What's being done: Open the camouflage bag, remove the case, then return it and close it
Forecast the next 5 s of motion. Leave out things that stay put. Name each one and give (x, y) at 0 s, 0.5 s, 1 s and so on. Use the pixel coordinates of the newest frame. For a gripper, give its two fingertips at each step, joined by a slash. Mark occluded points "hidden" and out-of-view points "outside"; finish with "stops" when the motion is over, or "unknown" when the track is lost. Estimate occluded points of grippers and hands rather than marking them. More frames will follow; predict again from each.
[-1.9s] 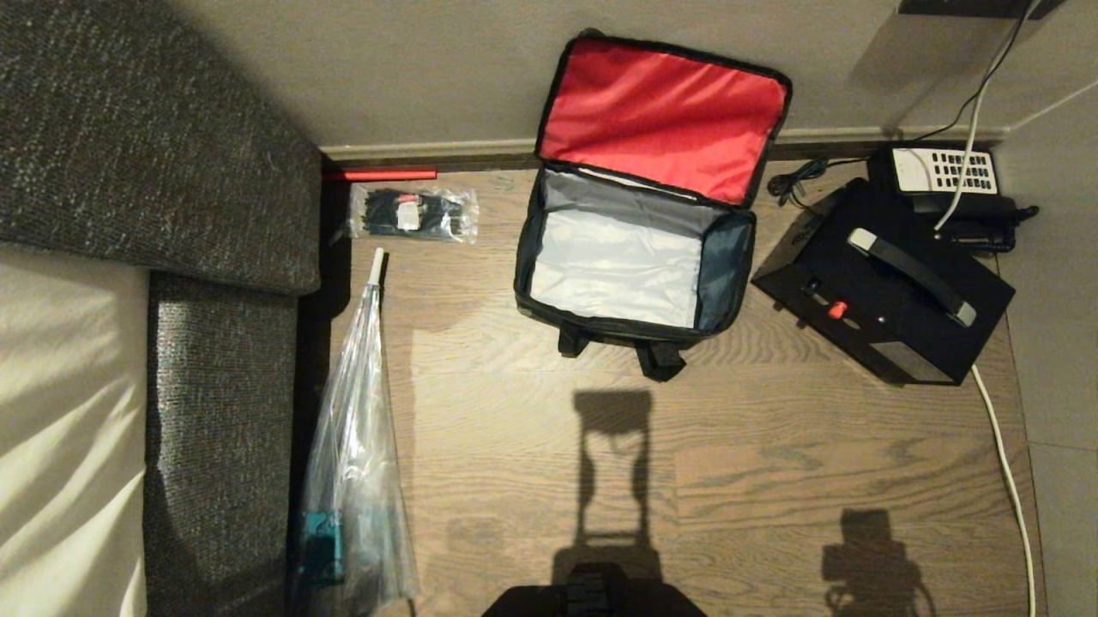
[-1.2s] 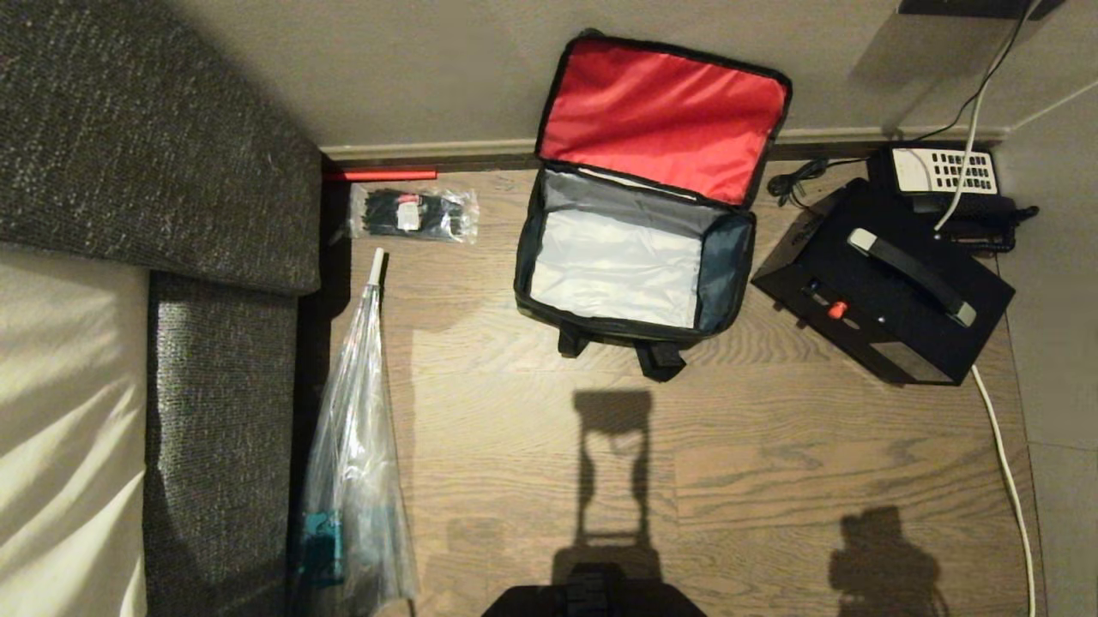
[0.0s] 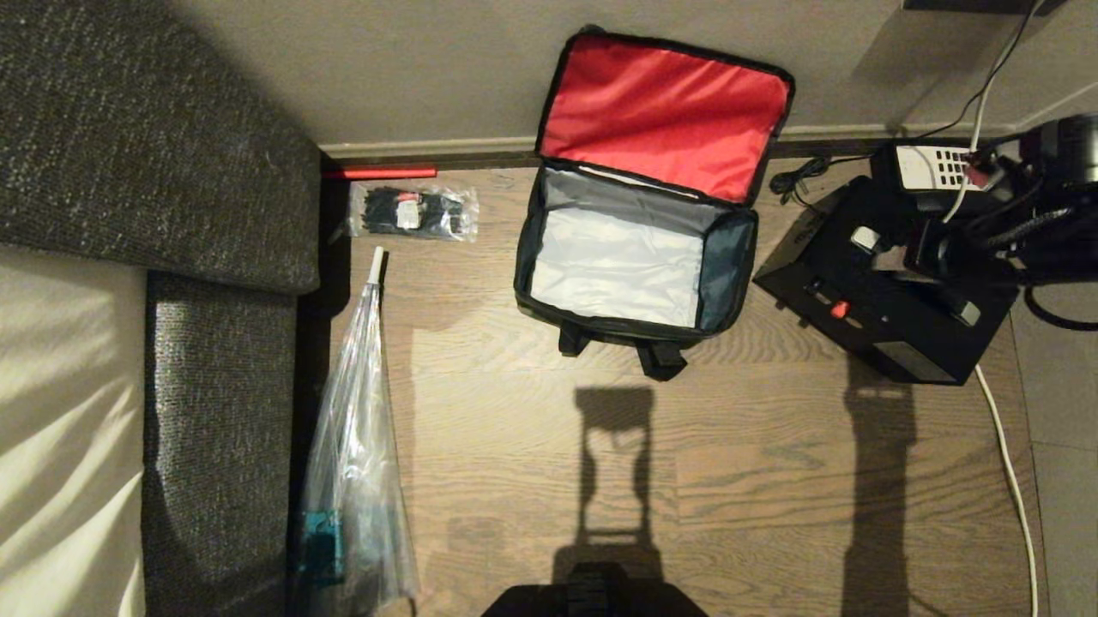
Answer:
robot's right gripper: (886, 265)/(906, 272) (874, 293)/(933, 289) (907, 285)/(984, 259) (897, 305)/(970, 263) (923, 304)/(995, 246) (933, 299)/(1011, 243) (920, 297)/(1001, 247) (927, 274)/(1009, 223) (942, 258)/(1026, 205) (940, 283)/(1021, 234) (951, 279)/(993, 254)

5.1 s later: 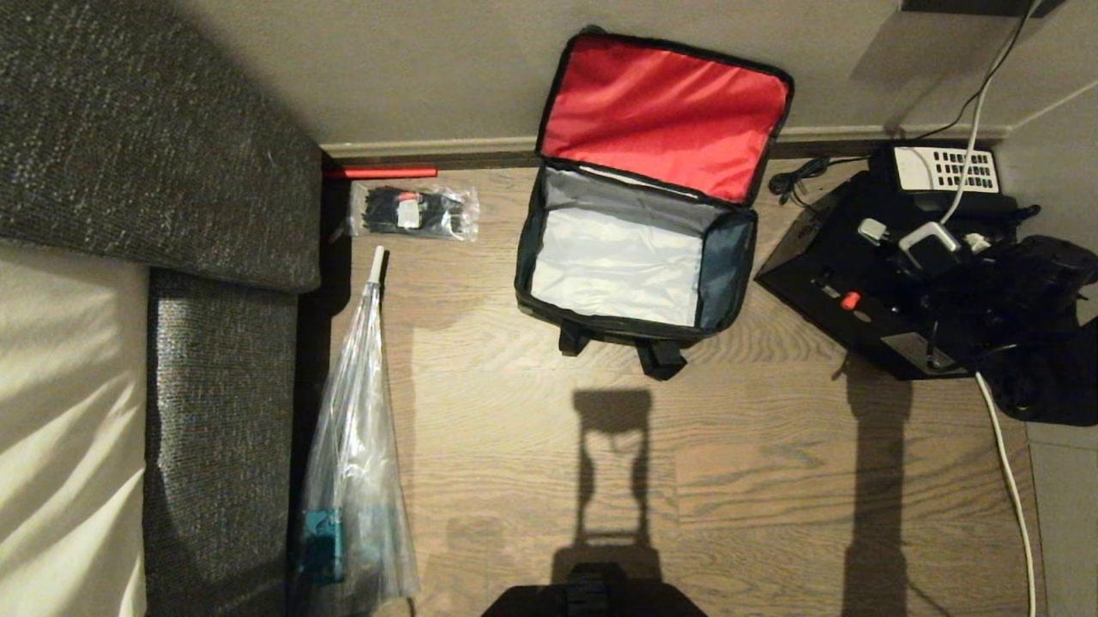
black case with handle: (892, 276) (896, 281) (920, 268) (955, 254) (943, 224) (891, 202) (822, 202) (754, 216) (690, 235) (668, 222) (655, 218)
robot's right gripper: (957, 275)/(983, 260) (976, 262)/(985, 256) (1037, 234)/(1048, 227) outside (1060, 150)/(1075, 139) (981, 116)/(996, 103) (885, 97)/(900, 83) (762, 105)/(775, 92) (688, 146)/(700, 132) (673, 145)/(684, 131) (666, 138)/(676, 125)

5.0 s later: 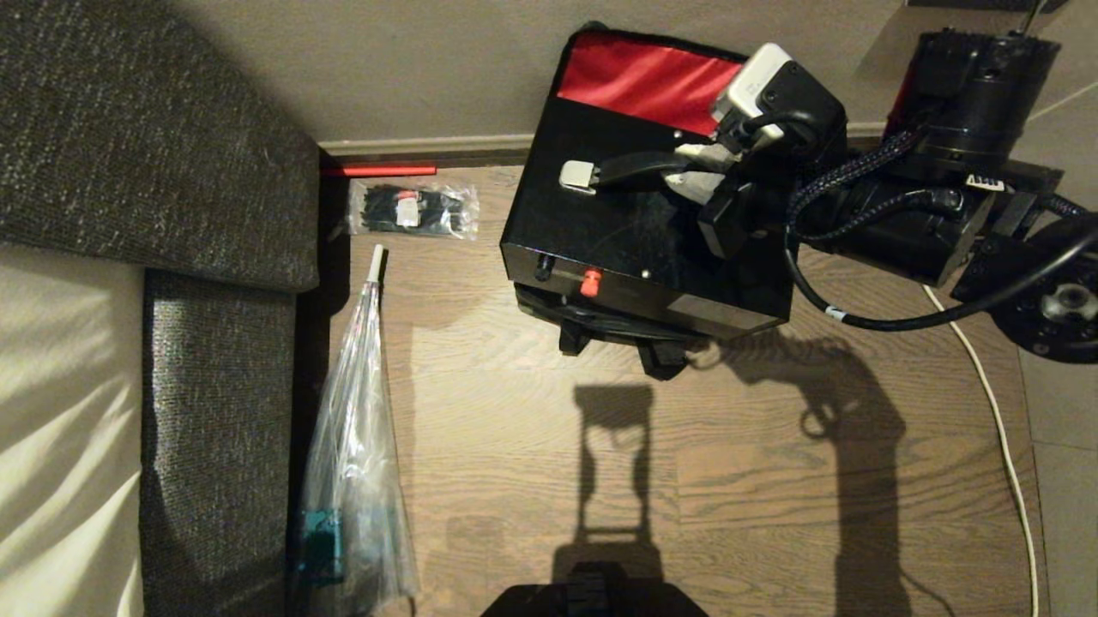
black case with handle: (655, 218) (658, 219) (661, 221) (656, 223) (651, 224) (653, 229) (657, 235) (652, 245) (643, 254) (642, 252) (646, 243)
robot's right gripper: (666, 138)/(676, 125) (665, 147)/(676, 135) (667, 138)/(677, 127) (663, 134)/(673, 124) (655, 148)/(665, 138) (663, 152)/(672, 142) (665, 171)/(674, 161) (652, 188)/(660, 178) (645, 194)/(652, 184) (643, 192)/(650, 182) (648, 177)/(657, 167)

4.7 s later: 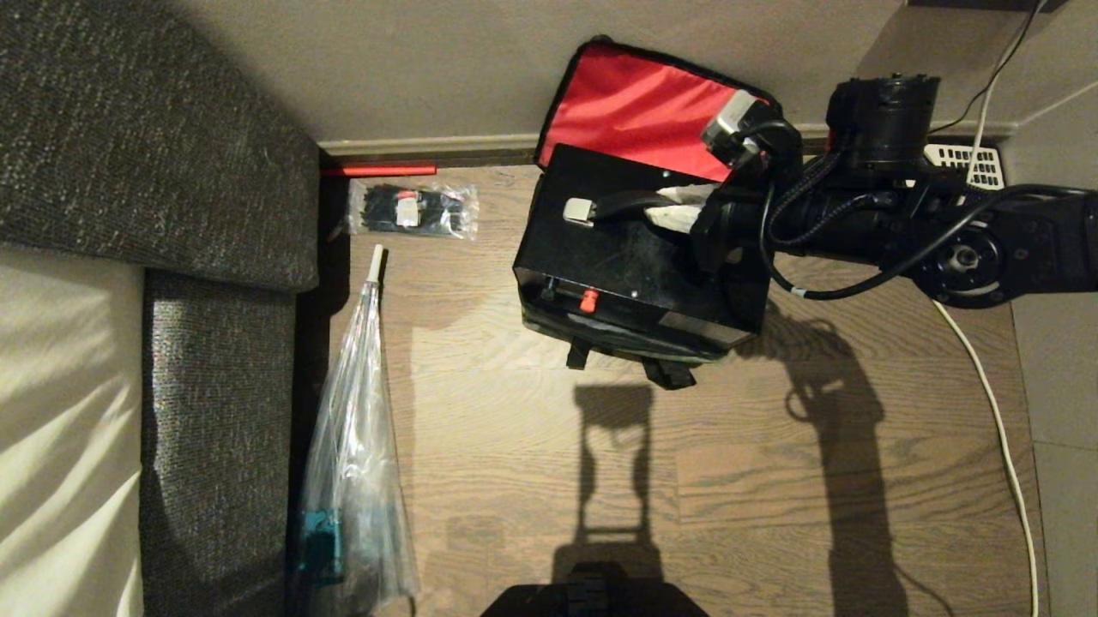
black case with handle: (642, 250) (649, 238) (650, 230) (643, 241) (639, 253) (643, 262) (635, 278) (635, 296) (635, 312) stops
camouflage bag with red lining: (648, 211) (650, 207) (650, 206) (647, 208) (644, 213) (648, 218) (640, 230) (640, 244) (640, 258) (640, 267) (640, 273)
robot's right gripper: (644, 188)/(652, 178) (653, 171)/(661, 161) (654, 161)/(662, 150) (643, 175)/(651, 165) (638, 197)/(645, 187) (641, 207)/(648, 197) (628, 224)/(634, 215) (626, 261)/(632, 251) (623, 279)/(628, 270) (621, 337)/(638, 299) (671, 356)/(694, 304)

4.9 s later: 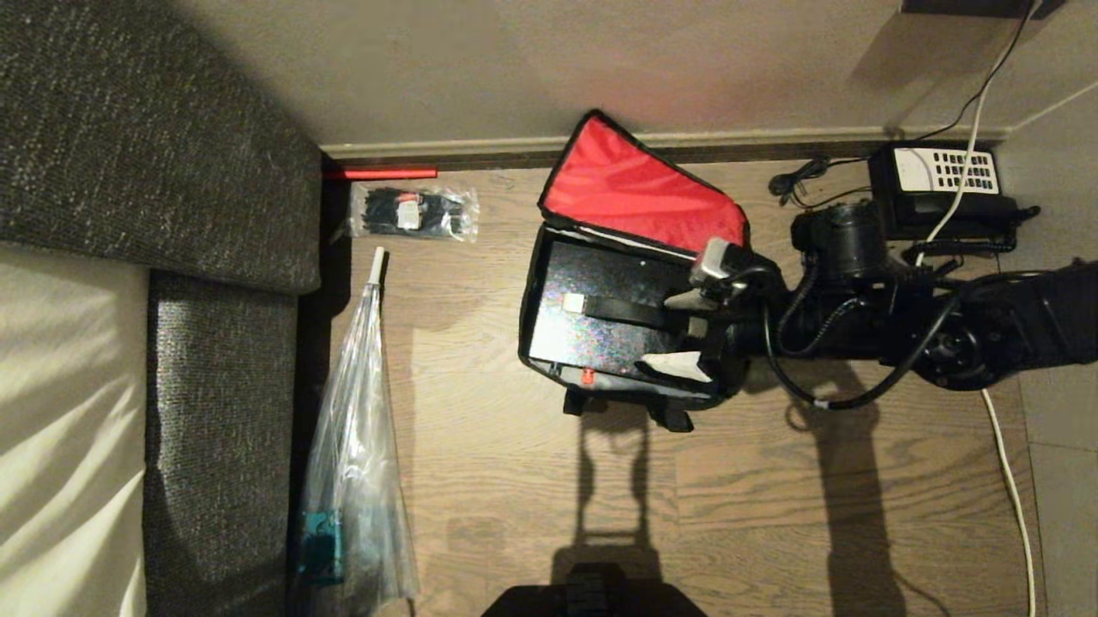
robot's right gripper: (644, 362)/(666, 305) (797, 357)/(803, 351) (814, 329)/(816, 329) (793, 272)/(794, 273) (763, 261)/(764, 262) (757, 238)/(767, 253) (760, 223)/(777, 254) (753, 201)/(768, 241) (736, 203)/(744, 237) (743, 206)/(744, 208) (752, 212)/(752, 214)

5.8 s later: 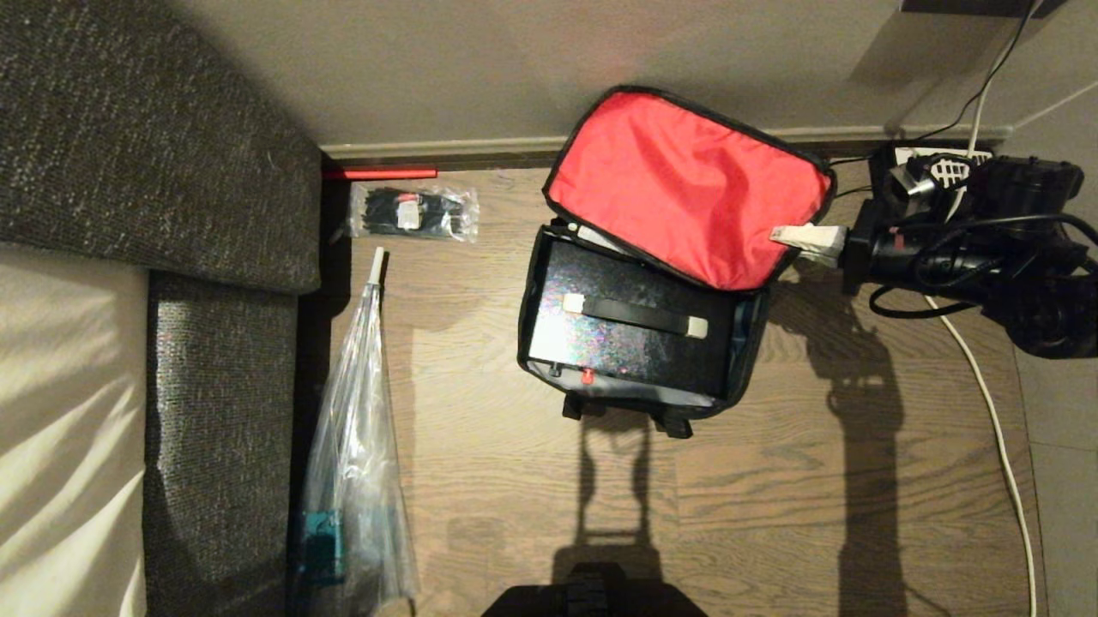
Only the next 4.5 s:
black case with handle: (633, 320) (633, 321) (637, 334) (638, 340) (641, 348) (642, 351) hidden hidden hidden hidden
camouflage bag with red lining: (662, 260) (668, 254) (673, 279) (672, 295) (667, 320) (654, 343) (646, 351) stops
robot's right gripper: (777, 236)/(777, 238) (785, 268)/(785, 270) (780, 350)/(781, 350) (780, 366)/(781, 366) (780, 415)/(788, 406) (788, 475)/(797, 446) (855, 599)/(847, 524) (832, 471)/(831, 436) (783, 371)/(804, 375) (777, 371)/(790, 374)

